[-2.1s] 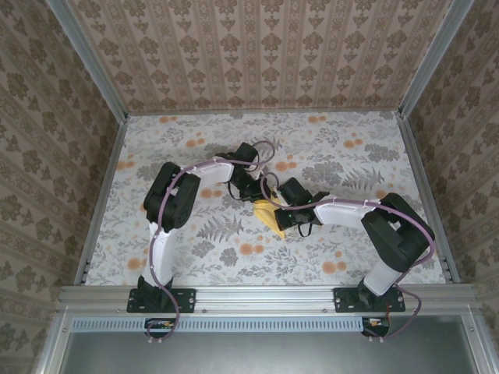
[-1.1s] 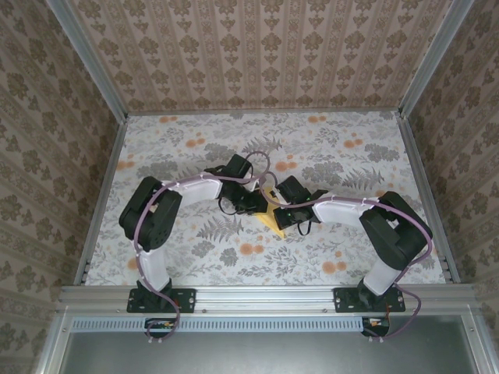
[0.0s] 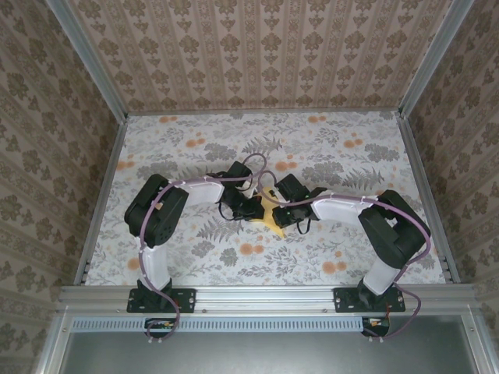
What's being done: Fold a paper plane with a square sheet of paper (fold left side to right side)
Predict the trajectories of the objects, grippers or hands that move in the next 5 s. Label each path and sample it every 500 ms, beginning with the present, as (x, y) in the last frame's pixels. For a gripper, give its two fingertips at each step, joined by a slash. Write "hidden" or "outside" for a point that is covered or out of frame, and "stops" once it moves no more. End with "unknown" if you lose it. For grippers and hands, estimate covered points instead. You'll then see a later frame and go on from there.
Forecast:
robot's right gripper: (277, 219)/(280, 218) (278, 209)/(283, 209) (269, 227)/(272, 227) (268, 227)/(271, 227) (271, 230)/(274, 230) (274, 232)/(277, 232) (281, 238)/(284, 238) (279, 231)/(279, 231) stops

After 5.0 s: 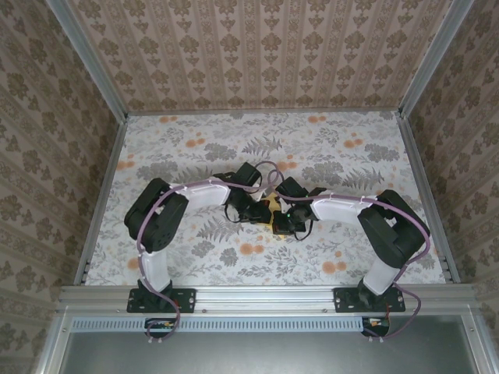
robot's left gripper: (269, 224)/(269, 224) (268, 225)/(268, 225) (264, 223)/(264, 223) (251, 215)/(251, 215) (241, 208)/(242, 208) (230, 214)/(239, 211) (238, 216)/(247, 212) (245, 211)/(254, 207) (254, 206)/(257, 204) (257, 200)/(260, 199) (258, 200)/(261, 198)
robot's right gripper: (276, 232)/(277, 232) (276, 233)/(277, 233) (277, 233)/(277, 233) (276, 231)/(277, 231) (277, 233)/(278, 233) (278, 217)/(288, 216) (277, 215)/(278, 215) (280, 212)/(280, 212) (279, 211)/(285, 210) (277, 219)/(288, 213) (270, 223)/(279, 216)

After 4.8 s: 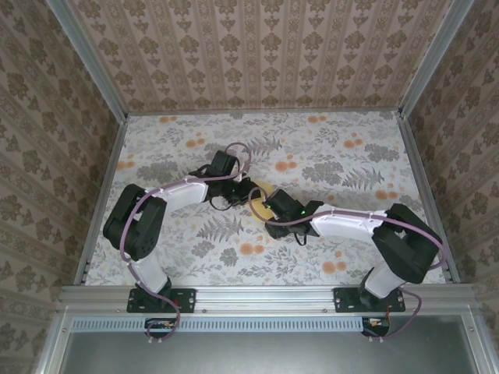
robot's left gripper: (258, 198)/(260, 197) (258, 199)/(261, 197) (246, 197)/(257, 192) (246, 207)/(252, 204) (254, 210)/(261, 207) stops
robot's right gripper: (272, 227)/(282, 220) (273, 222)/(280, 217) (274, 222)/(275, 222) (272, 224)/(272, 224) (273, 228)/(273, 228) (271, 227)/(272, 227) (270, 227)/(272, 226) (272, 213)/(279, 213) (270, 217)/(272, 217) (273, 217)/(273, 217) (275, 218)/(276, 218)

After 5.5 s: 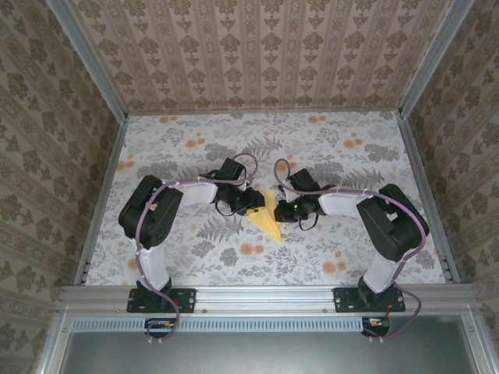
robot's left gripper: (257, 210)/(264, 207) (263, 199)/(266, 198) (270, 204)/(272, 203) (268, 208)/(270, 208) stops
robot's right gripper: (275, 218)/(276, 218) (275, 219)/(276, 219) (275, 219)/(276, 219) (275, 219)/(276, 219) (275, 218)/(280, 217) (267, 224)/(271, 224) (267, 229)/(270, 229) (270, 232)/(273, 233) (272, 235)/(275, 235) (274, 238)/(276, 238) (279, 245)/(279, 245)

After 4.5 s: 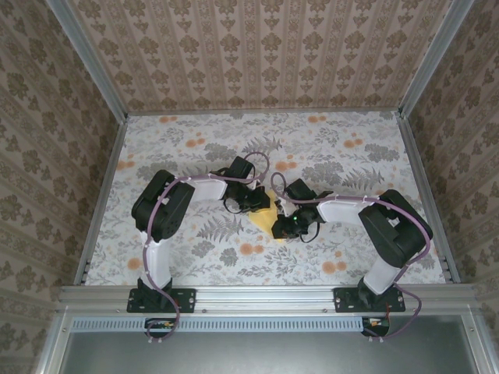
robot's left gripper: (268, 209)/(269, 208) (268, 209)/(269, 209) (268, 209)/(269, 209) (268, 209)/(269, 209) (263, 199)/(266, 199) (270, 216)/(270, 216) (270, 220)/(270, 220) (268, 220)/(268, 220) (261, 214)/(261, 214) (251, 200)/(251, 200) (242, 191)/(242, 191)

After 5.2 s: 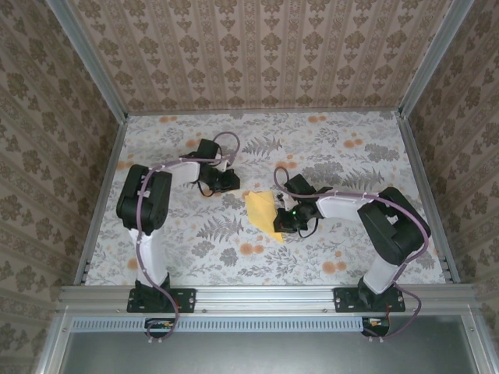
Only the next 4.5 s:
yellow paper: (264, 213) (265, 213) (266, 213) (266, 213) (266, 213) (267, 213) (267, 208) (270, 183) (273, 159) (275, 162)
robot's left gripper: (237, 188)/(239, 188) (237, 196)/(244, 194) (253, 207)/(259, 204) (257, 207)/(264, 205) (255, 208)/(263, 205) (256, 206)/(264, 203) (263, 201)/(265, 200) (266, 164)/(267, 164) (269, 142)/(270, 142) (272, 148)/(272, 148)
robot's right gripper: (276, 231)/(276, 231) (275, 201)/(292, 202) (282, 199)/(302, 201) (272, 209)/(285, 210) (273, 208)/(274, 208) (275, 206)/(276, 206) (276, 204)/(285, 205) (294, 191)/(309, 196) (283, 187)/(288, 193) (282, 169)/(283, 172)

